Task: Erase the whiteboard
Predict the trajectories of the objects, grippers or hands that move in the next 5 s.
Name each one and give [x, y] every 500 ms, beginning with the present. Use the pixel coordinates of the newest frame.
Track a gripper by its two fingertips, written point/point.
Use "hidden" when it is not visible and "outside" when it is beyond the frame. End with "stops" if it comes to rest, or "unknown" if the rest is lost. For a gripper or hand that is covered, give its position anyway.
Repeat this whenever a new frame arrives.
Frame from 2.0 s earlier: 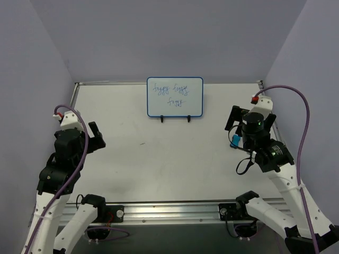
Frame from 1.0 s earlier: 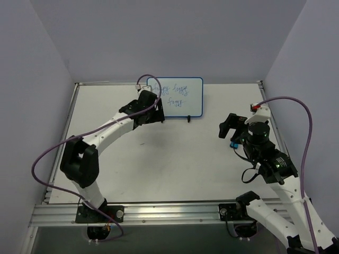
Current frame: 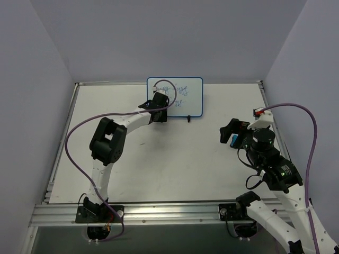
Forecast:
blue-framed whiteboard: [175, 97] [176, 97] [169, 103] [171, 123] [172, 129] stops
wire stand with black feet: [175, 108] [175, 108] [170, 114] [172, 132] [173, 138] stops
robot's left gripper: [156, 118]/[163, 118] [160, 118]/[162, 118] [157, 124]/[158, 124] [159, 149]/[160, 149] [159, 156]/[163, 155] [151, 158]/[169, 155] [108, 112]/[122, 103] [136, 112]/[141, 109] [145, 114]/[148, 114] [148, 117]/[148, 117] [149, 116]/[149, 116]
robot's right gripper: [221, 129]/[242, 131] [220, 130]/[241, 132] [221, 130]/[242, 132] [220, 131]/[241, 134] [220, 131]/[241, 134] [220, 131]/[240, 134] [219, 129]/[240, 133] [218, 132]/[239, 135] [216, 134]/[237, 136] [216, 135]/[236, 136] [216, 135]/[235, 139]

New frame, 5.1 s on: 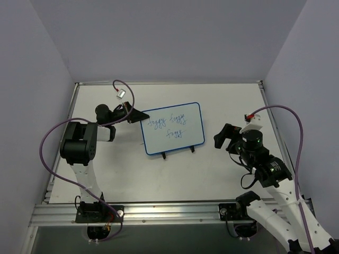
blue-framed whiteboard: [173, 129] [171, 114] [162, 100] [157, 118] [154, 131] [155, 133] [156, 134] [156, 134] [157, 137] stops
blue eraser: hidden [235, 141] [235, 141] [236, 141] [237, 141] [236, 142] [236, 142] [236, 141] [186, 120] [155, 127] [143, 130]
robot's left gripper: [149, 115]/[149, 115] [146, 103]/[146, 103] [133, 95]/[133, 95] [126, 116]/[126, 116] [129, 120]/[129, 120] [130, 121]/[130, 121] [131, 122]/[131, 122] [132, 122]/[132, 122] [134, 125]/[134, 125] stops
robot's right gripper: [215, 137]/[234, 141] [225, 134]/[245, 143] [231, 135]/[245, 142] [231, 137]/[240, 140] [235, 138]/[243, 141] [235, 139]/[242, 142] [234, 140]/[241, 142] [235, 139]/[239, 141] [185, 118]/[190, 118] [140, 131]/[145, 130] [149, 126]/[154, 125]

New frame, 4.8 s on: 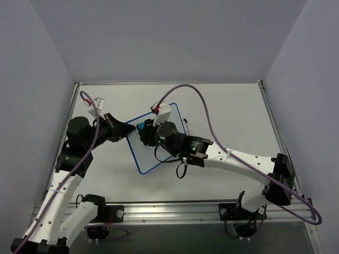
blue-framed whiteboard: [156, 138] [157, 136] [156, 136] [156, 134] [155, 133] [156, 129] [157, 127] [157, 128] [159, 130] [156, 130] [156, 128]
blue eraser: [141, 131] [145, 128] [140, 131] [138, 138] [136, 145] [140, 135] [141, 128] [158, 113] [166, 105] [162, 113] [175, 112]
robot's left gripper: [134, 126]/[134, 126] [134, 125]/[134, 125] [135, 125]/[135, 125] [134, 126]/[134, 126] [133, 123]/[133, 123] [134, 119]/[134, 119] [134, 120]/[134, 120] [136, 121]/[136, 121] [136, 121]/[136, 121] [136, 123]/[136, 123] [135, 119]/[135, 119]
robot's right gripper: [141, 130]/[146, 129] [144, 128]/[149, 127] [138, 132]/[144, 130] [137, 134]/[143, 132] [134, 148]/[140, 146] [155, 125]/[160, 124] [131, 135]/[136, 133] [163, 108]/[168, 107] [153, 110]/[157, 108] [173, 107]/[177, 106] [166, 111]/[170, 111]

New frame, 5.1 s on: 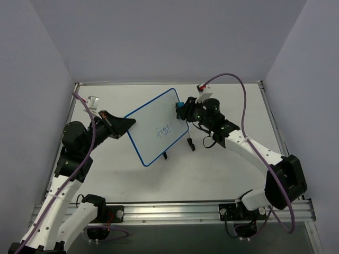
blue-framed whiteboard: [157, 127] [153, 124] [154, 121] [152, 119] [154, 119] [156, 119] [157, 120] [158, 121] [162, 125] [167, 129] [166, 132]
blue eraser: [180, 110] [150, 133] [167, 120] [167, 125] [154, 130] [182, 112] [181, 118] [194, 117] [218, 114] [242, 111] [243, 111]
robot's left gripper: [135, 119]/[135, 119] [133, 117]/[133, 117] [133, 114]/[133, 114] [132, 114]/[132, 114] [133, 112]/[133, 112] [134, 113]/[134, 113] [134, 115]/[134, 115] [134, 114]/[134, 114] [135, 117]/[135, 117] [138, 119]/[138, 119] [137, 122]/[137, 122]
robot's right gripper: [177, 110]/[181, 110] [150, 131]/[153, 129] [162, 120]/[166, 119] [168, 123]/[172, 122] [142, 136]/[146, 133] [181, 110]/[185, 110] [144, 142]/[148, 138] [188, 118]/[192, 118] [223, 102]/[228, 103] [245, 108]/[249, 110] [240, 109]/[248, 114]

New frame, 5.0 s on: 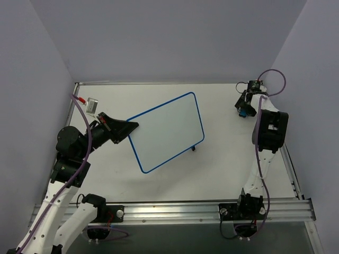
blue-framed whiteboard: [166, 132] [168, 128] [171, 117] [169, 116] [173, 125] [173, 125] [173, 127] [173, 128] [172, 130] [171, 130] [170, 131]
robot's left gripper: [137, 122]/[137, 122] [141, 117]/[141, 117] [147, 110]/[147, 110] [144, 106]/[144, 106] [149, 112]/[149, 112] [150, 110]/[150, 110] [151, 114]/[151, 114] [150, 117]/[150, 117] [148, 120]/[148, 120] [146, 122]/[146, 122] [144, 124]/[144, 124]
robot's right gripper: [239, 109]/[249, 114] [244, 93]/[262, 102] [240, 107]/[261, 116] [233, 111]/[254, 117] [230, 112]/[251, 117] [227, 112]/[249, 117] [226, 113]/[248, 117] stops

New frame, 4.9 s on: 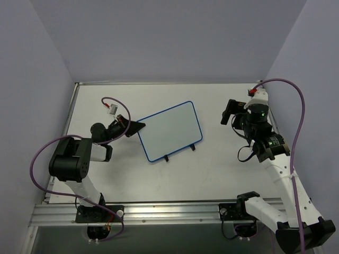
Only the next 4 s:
robot's left gripper: [144, 124]/[144, 124] [141, 124]/[143, 125] [141, 125]/[147, 129] [135, 121]/[144, 125] [119, 114]/[132, 117] [93, 120]/[111, 113] [71, 133]/[92, 127] [69, 136]/[90, 129] [66, 138]/[87, 131]
robot's right gripper: [224, 113]/[246, 117] [224, 113]/[245, 117] [223, 113]/[245, 117] [223, 113]/[245, 117] [223, 113]/[245, 117] [228, 114]/[251, 118] [242, 114]/[266, 121] [243, 119]/[268, 124] [236, 122]/[262, 126]

